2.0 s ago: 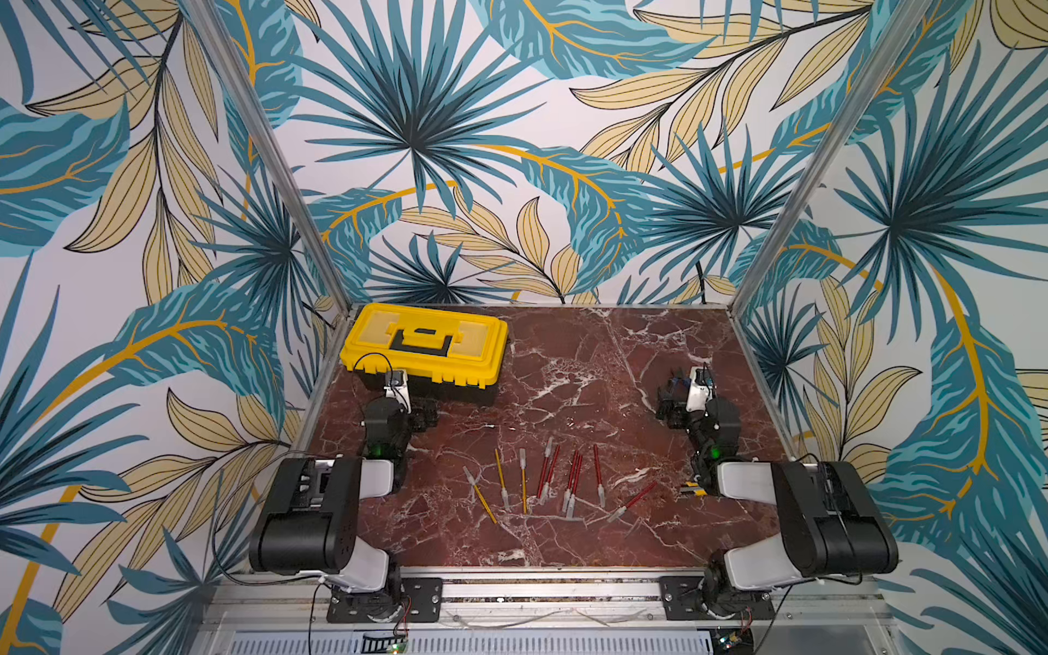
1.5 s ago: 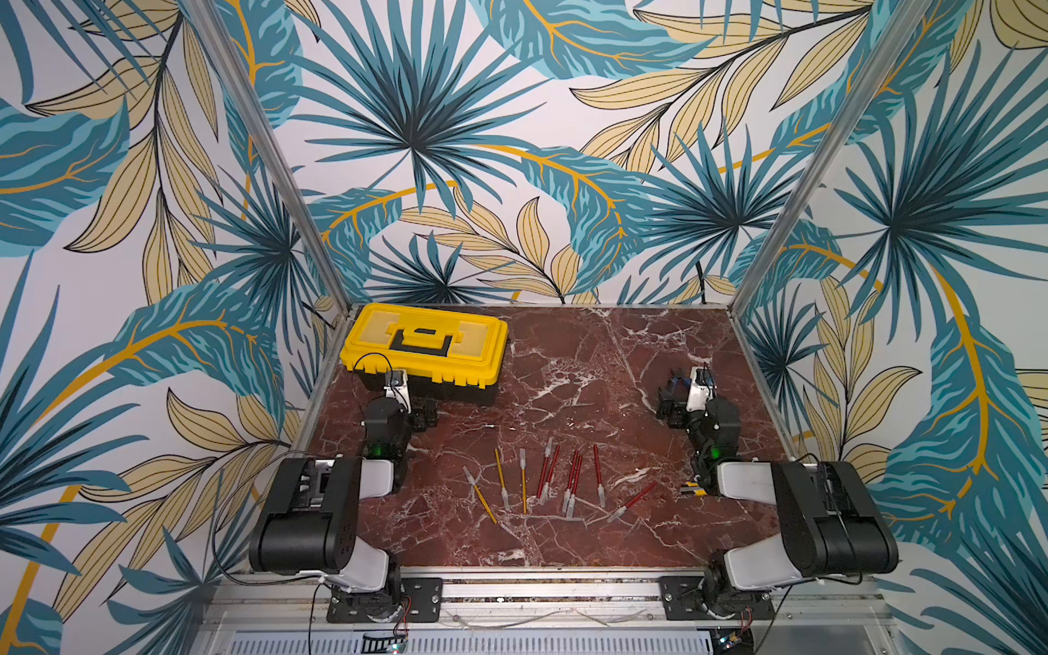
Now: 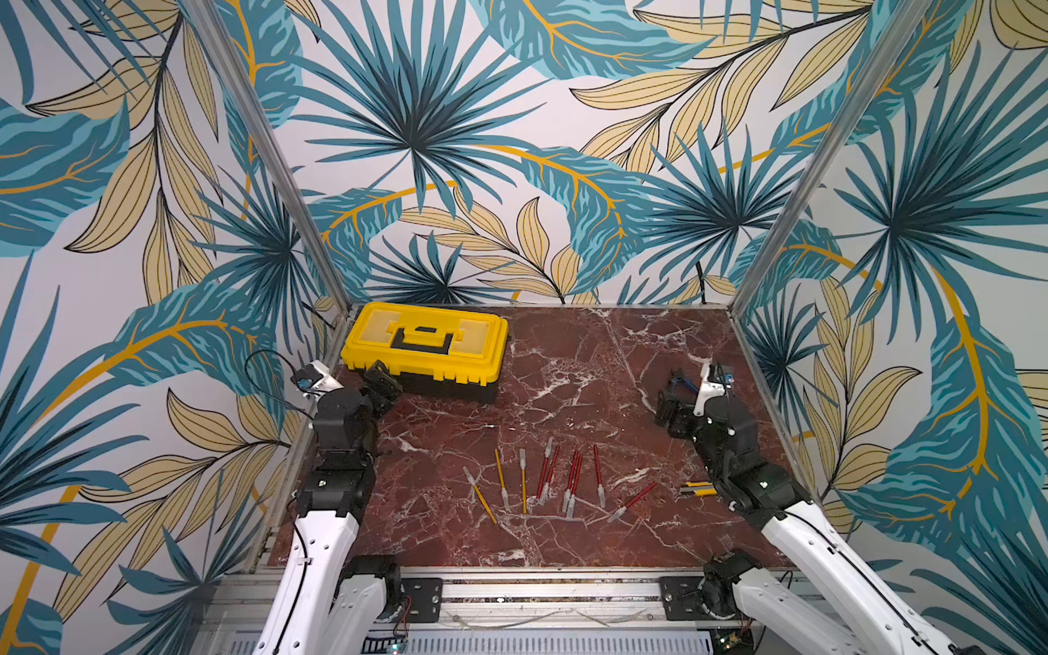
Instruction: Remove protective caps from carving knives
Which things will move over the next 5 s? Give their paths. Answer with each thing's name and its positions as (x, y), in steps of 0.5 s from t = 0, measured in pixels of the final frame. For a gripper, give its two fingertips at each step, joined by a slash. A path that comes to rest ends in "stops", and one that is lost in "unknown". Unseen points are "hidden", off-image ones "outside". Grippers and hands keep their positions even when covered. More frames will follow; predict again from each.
yellow carving knife: (483, 501) (483, 501) (483, 501) (483, 501) (483, 501) (483, 501) (483, 501) hidden hidden (486, 488) (488, 475)
translucent protective cap: (470, 478) (470, 478) (470, 478) (470, 478) (470, 478) (470, 478) (470, 478) hidden hidden (473, 465) (477, 456)
left gripper: (387, 367)/(401, 390) (433, 390)/(442, 416) (456, 410)/(466, 435) (471, 423)/(477, 448) (469, 436)/(472, 458) (438, 447)/(441, 466) (408, 458)/(409, 473) (406, 458)/(408, 473) (406, 458)/(408, 472) (407, 454)/(410, 468) (418, 449)/(421, 462)
right gripper: (663, 398)/(658, 419) (637, 421)/(636, 444) (613, 428)/(615, 450) (584, 433)/(589, 454) (549, 452)/(558, 471) (513, 476)/(526, 493) (477, 499)/(493, 516) (473, 501)/(488, 511) (480, 501)/(486, 506) (485, 494)/(490, 498) (491, 481)/(496, 484)

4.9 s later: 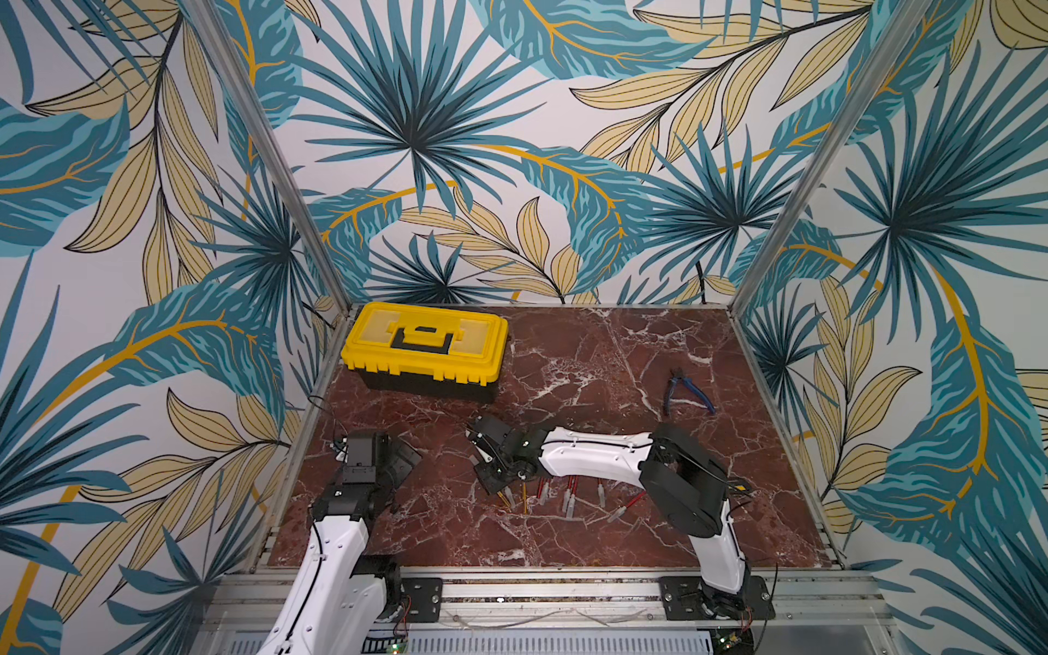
yellow carving knife: (486, 480) (495, 455) (527, 437) (537, 436) (544, 430) (543, 426) (541, 425) (537, 423) stops
translucent protective cap: (475, 460) (485, 437) (521, 411) (528, 414) (539, 405) (543, 401) (544, 401) (539, 399) (538, 402) (536, 400) hidden
left gripper: (413, 452)/(416, 465) (439, 437)/(442, 452) (516, 449)/(513, 465) (542, 441)/(540, 458) (545, 431)/(542, 447) (551, 434)/(549, 446) (547, 434)/(547, 440) (542, 434)/(542, 439) stops
right gripper: (490, 486)/(495, 490) (496, 458)/(499, 463) (526, 429)/(527, 434) (536, 426)/(537, 431) (544, 421)/(544, 426) (544, 416)/(544, 421) (543, 415)/(546, 426) (541, 412)/(546, 427) (538, 392)/(543, 405) (535, 393)/(537, 400) (533, 371)/(534, 376)

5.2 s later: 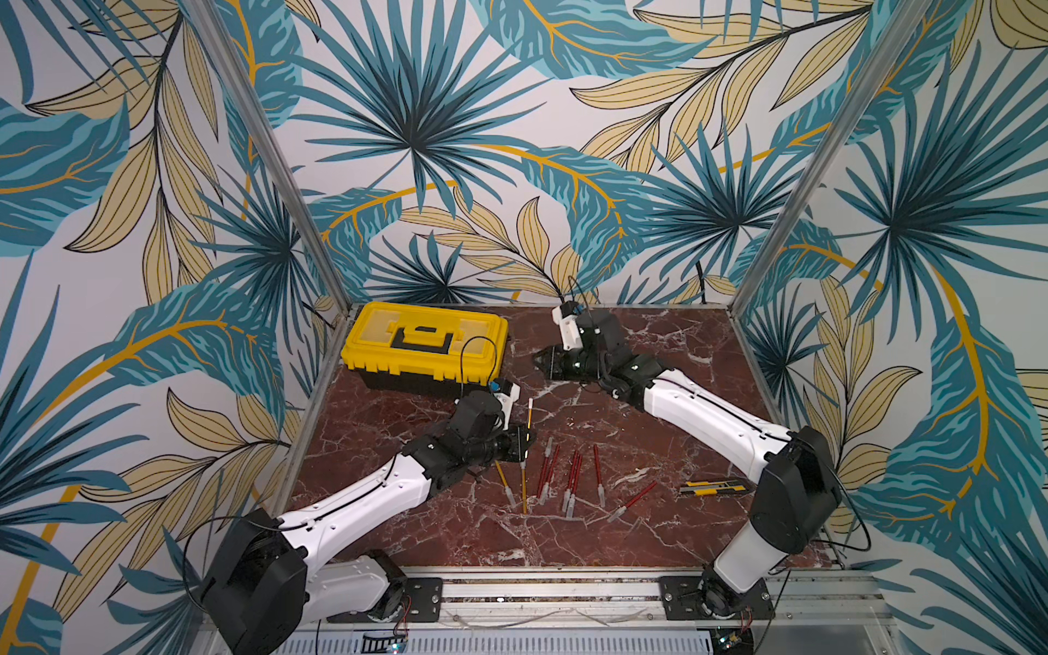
yellow carving knife: (527, 427) (508, 445) hidden hidden hidden (434, 485) stops
left gripper: (535, 437)/(535, 442) (511, 457)/(511, 463) (437, 495)/(442, 493) (433, 492)/(439, 491) (431, 491)/(440, 489) (430, 486)/(445, 481) (435, 470)/(450, 468) (442, 447)/(450, 463) (431, 439)/(439, 458) stops
right gripper: (532, 357)/(534, 362) (555, 341)/(557, 346) (529, 391)/(532, 395) (523, 398)/(527, 401) (522, 401)/(529, 403) (525, 399)/(535, 404) (525, 413)/(535, 422) (506, 458)/(519, 470) (496, 481)/(509, 491) stops

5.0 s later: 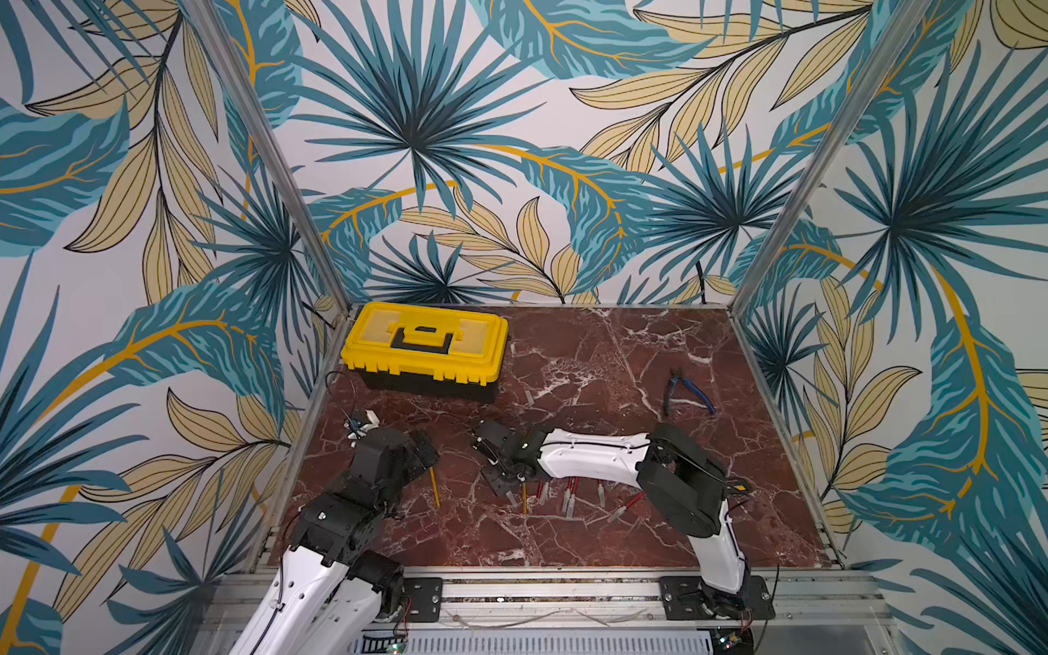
left gripper: (431, 439)/(439, 458) (431, 439)/(439, 458) (430, 437)/(437, 455) (441, 436)/(445, 452) (462, 436)/(461, 451) (478, 437)/(473, 452) (477, 447)/(470, 460) (473, 462)/(468, 473) (476, 465)/(471, 478) (478, 469)/(473, 483) (481, 470)/(476, 485)
right gripper: (491, 486)/(501, 493) (490, 486)/(499, 493) (496, 491)/(505, 499) (502, 501)/(511, 510) (506, 513)/(515, 521) (510, 518)/(518, 526) (511, 495)/(518, 503) (508, 473)/(513, 485) (508, 470)/(514, 483) stops

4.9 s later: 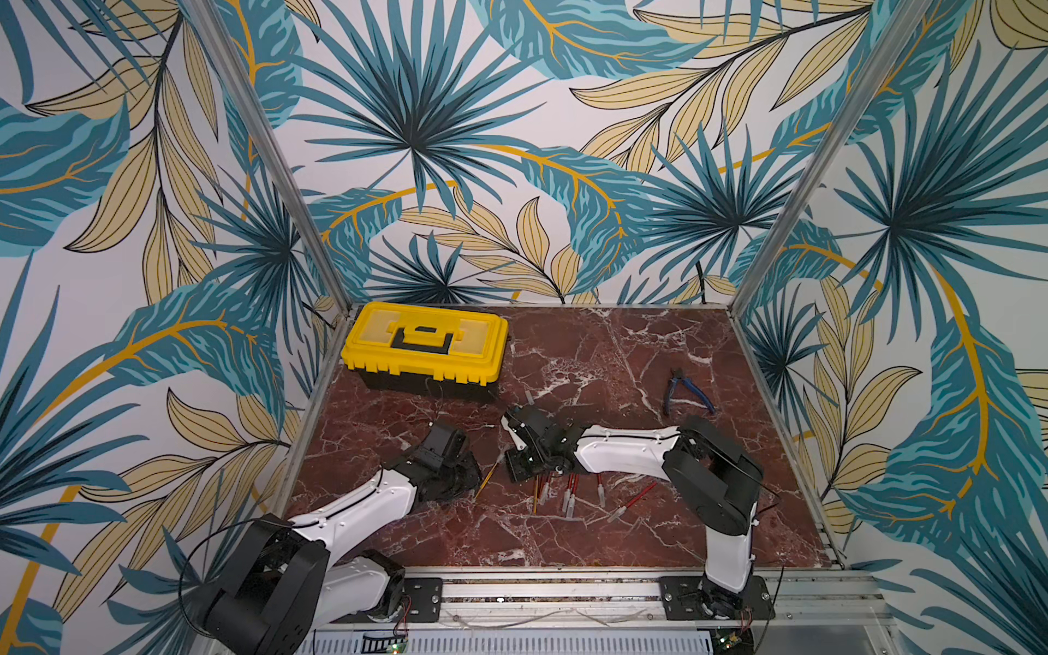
yellow carving knife: (490, 475) (490, 475) (487, 476) (487, 477) (488, 478) (488, 479) (488, 480) (509, 455) (529, 444) (538, 445) (543, 440)
left gripper: (480, 472)/(475, 486) (486, 462)/(483, 480) (497, 460)/(494, 479) (501, 463)/(495, 480) (501, 470)/(489, 481) (496, 477)/(487, 481) (493, 478)/(486, 480) (514, 446)/(510, 450) (534, 435)/(531, 440) (543, 436)/(540, 441) (548, 430)/(544, 437)
right gripper: (508, 465)/(516, 480) (509, 458)/(518, 473) (518, 450)/(525, 467) (532, 442)/(539, 460) (549, 438)/(555, 456) (553, 437)/(560, 457) (553, 439)/(560, 457) (547, 429)/(553, 445) (543, 418)/(548, 433) (544, 409)/(548, 423) (549, 404)/(552, 414)

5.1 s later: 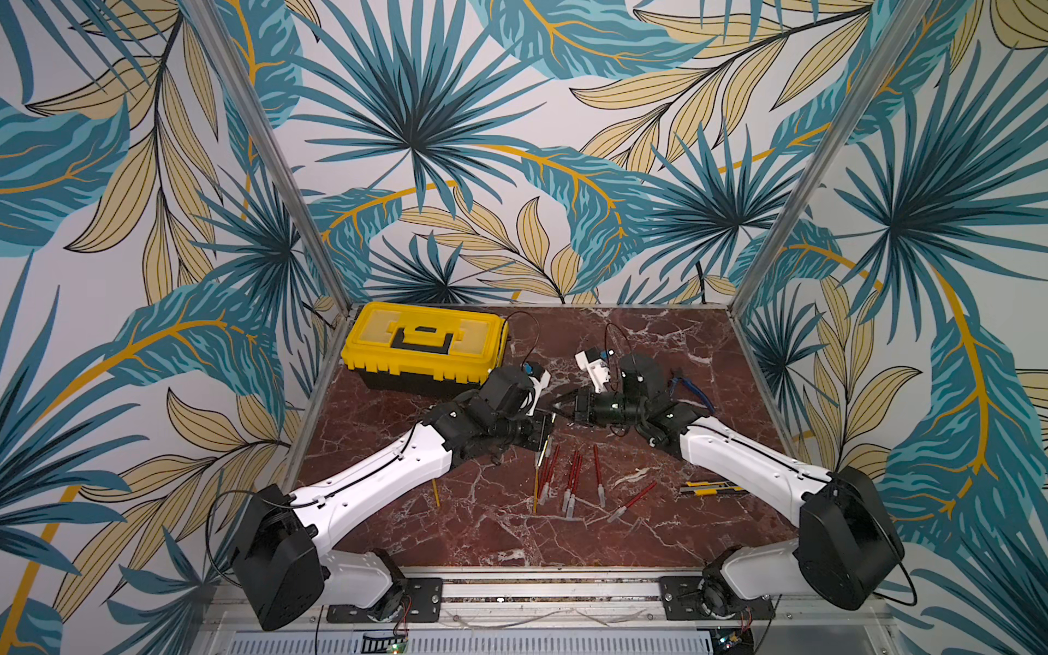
yellow carving knife: (544, 439) (547, 426) (548, 426) (558, 407) (577, 364) (574, 380) (556, 403) (555, 405) (555, 404) (555, 411) (549, 439)
left gripper: (549, 429)/(545, 436) (550, 419)/(547, 426) (551, 419)/(547, 428) (550, 426)/(544, 440) (546, 445)/(540, 461) (562, 436)/(555, 454) (570, 424)/(562, 440) (565, 418)/(559, 430) (558, 415)/(555, 423) (553, 425)/(552, 432) (547, 455)/(545, 462)
right gripper: (550, 403)/(553, 413) (549, 388)/(552, 395) (553, 386)/(556, 392) (562, 371)/(566, 375) (583, 338)/(586, 343) (579, 352)/(582, 357) (560, 375)/(563, 380) (558, 377)/(561, 382) (557, 373)/(561, 378) (567, 352)/(571, 357) (596, 301)/(599, 306)

